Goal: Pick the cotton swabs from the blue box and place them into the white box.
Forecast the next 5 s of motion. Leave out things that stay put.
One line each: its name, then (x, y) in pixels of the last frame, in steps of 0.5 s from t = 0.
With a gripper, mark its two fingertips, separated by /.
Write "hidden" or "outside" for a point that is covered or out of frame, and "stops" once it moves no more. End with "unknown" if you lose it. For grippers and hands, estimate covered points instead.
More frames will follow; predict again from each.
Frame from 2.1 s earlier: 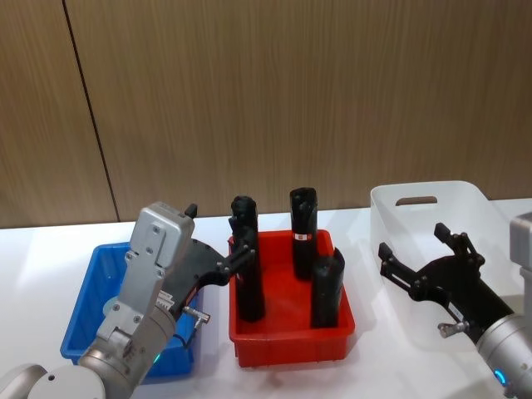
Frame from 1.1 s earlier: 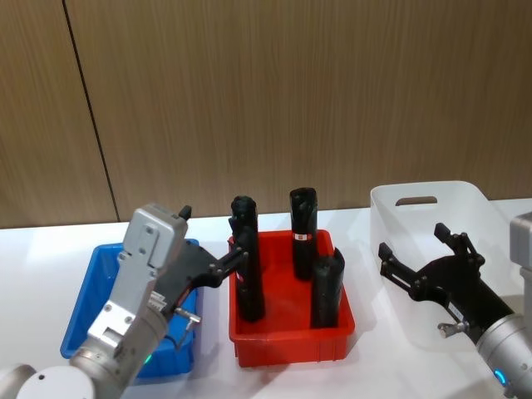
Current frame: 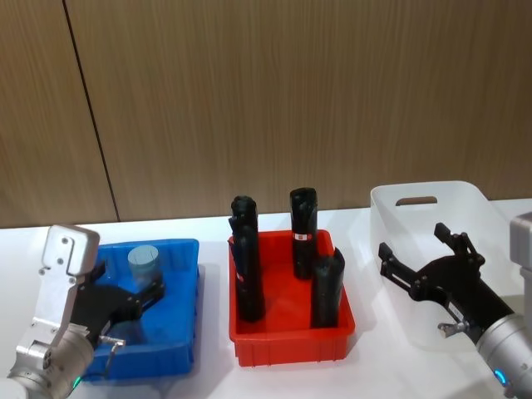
cotton swab jar with blue lid: (125, 321) (125, 321) (125, 321) (125, 321) (126, 316) (128, 305) (130, 293) (148, 268) (177, 263) (207, 263) (222, 271)
robot's left gripper: (101, 271)/(153, 283) (92, 291)/(143, 296) (95, 301)/(144, 304) (98, 307)/(146, 309) (101, 311)/(148, 314) (110, 311)/(141, 313) (113, 284)/(145, 289) (131, 252)/(162, 263) (163, 234)/(193, 252) (200, 238)/(224, 263) (220, 249)/(240, 277)

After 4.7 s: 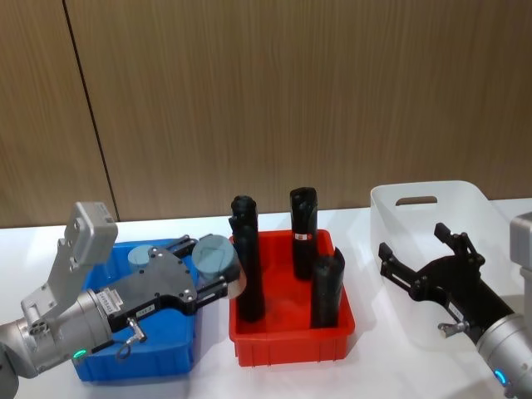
cotton swab jar with blue lid: (219, 267) (225, 274) (231, 281) (237, 287) (242, 293) stops
robot's left gripper: (211, 244)/(234, 271) (221, 249)/(240, 277) (223, 258)/(240, 285) (235, 267)/(250, 297) (239, 269)/(254, 299) stops
robot's right gripper: (382, 246)/(436, 226) (382, 245)/(436, 226) (382, 245)/(436, 226) (382, 246)/(436, 226) (379, 247)/(433, 226) (360, 261)/(409, 233) (329, 289)/(370, 250) (286, 322)/(319, 273) (264, 327)/(294, 278) (247, 332)/(276, 282) (235, 334)/(264, 282)

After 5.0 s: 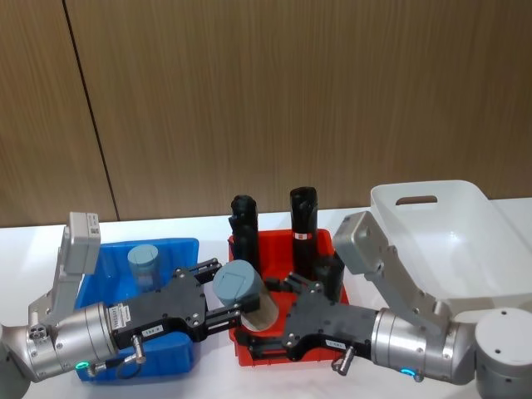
cotton swab jar with blue lid: (245, 295) (245, 295) (246, 295) (249, 293) (261, 287) (315, 255) (378, 225) (427, 209) (449, 238) (458, 273) (458, 273)
robot's left gripper: (240, 269)/(255, 300) (240, 269)/(255, 300) (240, 269)/(255, 300) (238, 265)/(257, 304) (236, 262)/(257, 308) (236, 262)/(257, 308) (236, 262)/(257, 308) (236, 262)/(257, 308) (236, 262)/(257, 308) (236, 262)/(257, 308) (237, 257)/(265, 300)
robot's right gripper: (235, 334)/(264, 282) (232, 331)/(260, 280) (233, 323)/(252, 288) (234, 323)/(252, 289) (248, 314)/(267, 281) (297, 281)/(319, 252) (363, 238)/(388, 216) (412, 226)/(439, 210) (428, 237)/(460, 220) (427, 240)/(468, 219) (412, 243)/(455, 222)

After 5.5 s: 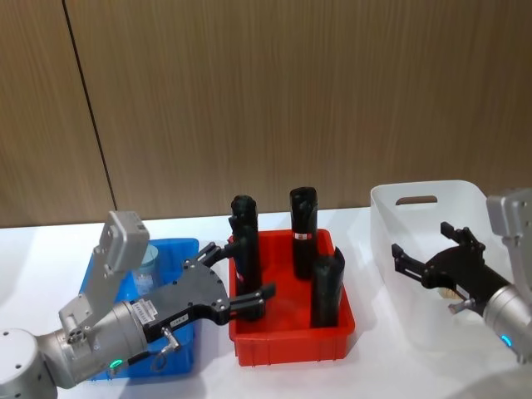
robot's left gripper: (236, 249)/(271, 287) (230, 240)/(270, 275) (220, 231)/(265, 263) (206, 221)/(256, 248) (192, 213)/(246, 237) stops
robot's right gripper: (394, 246)/(440, 225) (383, 247)/(434, 226) (382, 246)/(436, 226) (382, 245)/(436, 226) (382, 245)/(436, 226) (381, 246)/(435, 227) (369, 260)/(419, 237) (347, 279)/(390, 253) (324, 288)/(363, 261) (310, 287)/(348, 261) (310, 277)/(336, 260)

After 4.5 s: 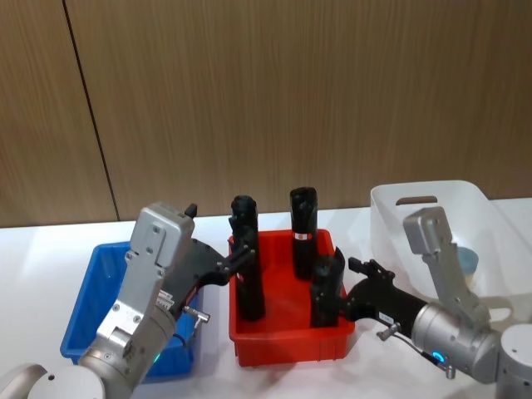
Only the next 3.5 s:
black roll of trash bags: (327, 290) (326, 289) (328, 277) (350, 234) (397, 182) (422, 169) (420, 192) (418, 227)
robot's right gripper: (310, 287)/(348, 261) (310, 277)/(336, 260) (310, 261)/(329, 249) (338, 205)/(360, 195) (393, 145)/(417, 137) (418, 137)/(443, 129) (405, 162)/(428, 154) (396, 173)/(435, 159)

